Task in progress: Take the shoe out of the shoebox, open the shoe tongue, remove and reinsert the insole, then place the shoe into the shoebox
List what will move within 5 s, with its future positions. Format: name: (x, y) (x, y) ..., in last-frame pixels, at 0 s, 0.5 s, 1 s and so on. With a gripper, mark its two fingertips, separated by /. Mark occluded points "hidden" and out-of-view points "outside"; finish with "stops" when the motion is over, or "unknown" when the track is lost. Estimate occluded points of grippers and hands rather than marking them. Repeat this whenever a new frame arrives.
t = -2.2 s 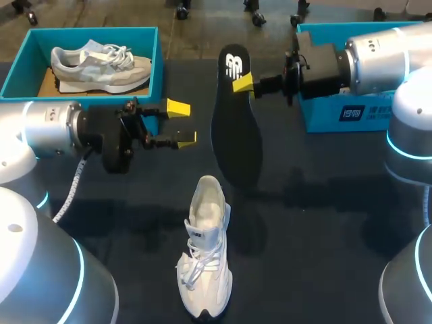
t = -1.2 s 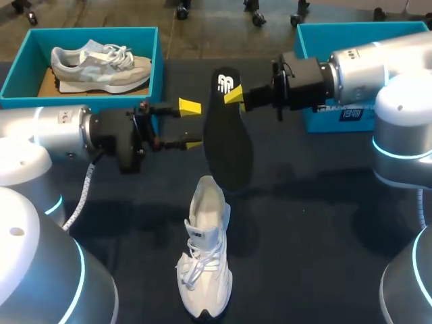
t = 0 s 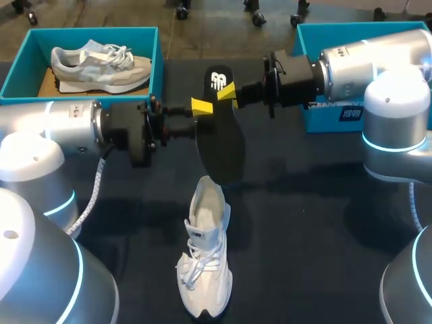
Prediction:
black and blue insole: (221, 127) (220, 126) (219, 125) (219, 124) (193, 135) (187, 136) (169, 128) (158, 118) (155, 115) (158, 114) (165, 125)
robot's left gripper: (212, 109)/(213, 126) (212, 113)/(212, 121) (216, 116)/(216, 120) (213, 118)/(213, 120) (188, 128)/(188, 130) (182, 129)/(182, 131) (165, 121)/(164, 124) (152, 118)/(152, 121) (151, 117)/(150, 120) (153, 115)/(152, 116) (159, 119)/(159, 118)
robot's right gripper: (218, 99)/(218, 99) (218, 99)/(218, 99) (218, 99)/(218, 99) (218, 95)/(220, 106) (239, 99)/(244, 130) stops

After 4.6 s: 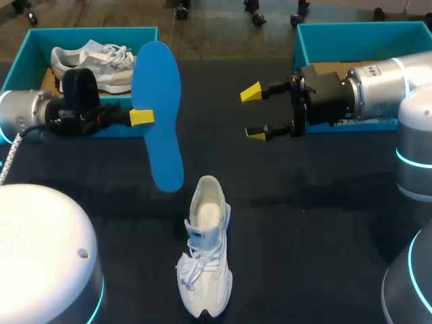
black and blue insole: (159, 113) (167, 128) (175, 141) (180, 146) (186, 148) (192, 148) stops
robot's left gripper: (154, 115)/(152, 116) (161, 120)/(160, 119) (170, 132)/(170, 130) (174, 136)/(174, 134) (180, 136)/(180, 134) (188, 136)/(187, 134) stops
robot's right gripper: (241, 100)/(246, 131) (241, 100)/(246, 131) (241, 101)/(246, 131) (228, 98)/(246, 125) (214, 86)/(242, 112) (197, 73)/(236, 96) (183, 72)/(229, 88) (167, 77)/(216, 84) (155, 92)/(204, 91) (146, 106)/(193, 101) (158, 104)/(206, 103)

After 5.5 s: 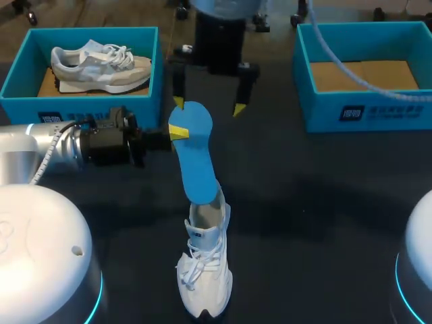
black and blue insole: (194, 150) (194, 150) (194, 150) (194, 150) (194, 148) (189, 139) (190, 131) (191, 122) (193, 119) (191, 123) (185, 130)
robot's left gripper: (188, 136)/(188, 134) (188, 136)/(188, 134) (188, 136)/(188, 134) (188, 136)/(188, 135) (188, 136)/(188, 135) (183, 130)/(182, 129) (187, 128)/(187, 127) (187, 125)/(187, 125) (194, 125)/(194, 127) (191, 129)/(191, 132) (182, 132)/(182, 135)
robot's right gripper: (184, 109)/(230, 113) (194, 111)/(236, 121) (200, 110)/(237, 127) (221, 115)/(250, 135) (229, 115)/(245, 140) (237, 114)/(240, 142) stops

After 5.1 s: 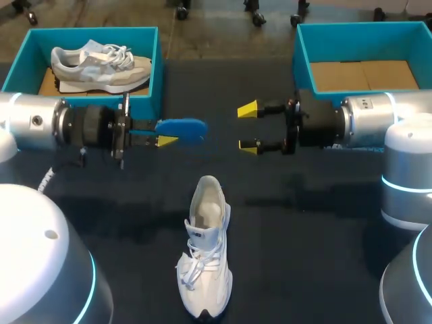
black and blue insole: (184, 131) (184, 144) (180, 145) (182, 143) (185, 141) (191, 140) (197, 139) (203, 138) (208, 139) stops
robot's left gripper: (179, 134)/(178, 137) (180, 139)/(179, 142) (176, 139)/(175, 141) (179, 136)/(178, 138) (182, 132)/(181, 134) (189, 137)/(189, 139) (193, 134)/(193, 136) (201, 134)/(201, 135) (205, 136)/(205, 137) stops
robot's right gripper: (238, 116)/(239, 144) (237, 116)/(239, 144) (238, 116)/(239, 144) (237, 116)/(239, 144) (237, 116)/(239, 144) (235, 119)/(238, 146) (227, 127)/(230, 154) (216, 132)/(220, 160) (212, 147)/(215, 165) (210, 144)/(213, 161) (207, 145)/(209, 157)

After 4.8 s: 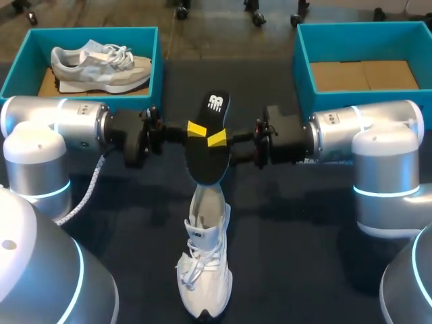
black and blue insole: (209, 139) (206, 139) (203, 141) (201, 141) (202, 140) (205, 142) (210, 140) (216, 135) (220, 135) (224, 138) (229, 142)
robot's left gripper: (205, 134)/(205, 136) (202, 134)/(202, 136) (200, 136)/(200, 137) (198, 137)/(198, 138) (199, 136)/(199, 137) (200, 134)/(201, 138) (188, 127)/(187, 154) (179, 129)/(176, 162) (177, 148)/(165, 180) (175, 146)/(162, 182) (180, 141)/(166, 178)
robot's right gripper: (208, 145)/(210, 157) (207, 146)/(209, 157) (204, 148)/(206, 158) (202, 149)/(204, 157) (201, 150)/(202, 158) (201, 153)/(202, 154) (208, 153)/(209, 154) (214, 148)/(214, 149) (220, 153)/(220, 154) (223, 150)/(223, 151) (226, 155)/(226, 156)

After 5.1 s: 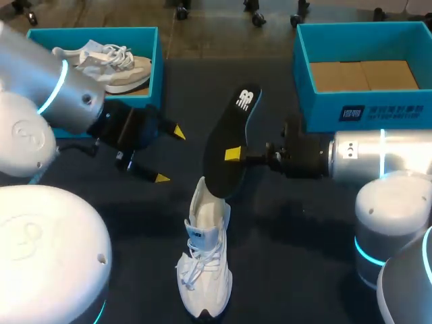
black and blue insole: (229, 142) (226, 146) (223, 149) (220, 152) (219, 152) (218, 150) (219, 148) (219, 148) (214, 147) (211, 143) (209, 140)
robot's left gripper: (181, 142)/(167, 178) (175, 147)/(164, 179) (177, 157)/(168, 187) (174, 166)/(164, 196) (177, 179)/(167, 208) (181, 186)/(168, 215) (184, 187)/(172, 216) (183, 194)/(173, 223) (184, 195)/(174, 222) (187, 192)/(176, 220) (187, 192)/(177, 221)
robot's right gripper: (226, 157)/(227, 157) (225, 159)/(226, 159) (220, 167)/(220, 167) (216, 172)/(217, 173) (215, 173)/(216, 173) (213, 175)/(214, 175) (217, 173)/(217, 173) (217, 173)/(217, 172) (214, 172)/(214, 172) (211, 166)/(211, 166) (208, 167)/(208, 167)

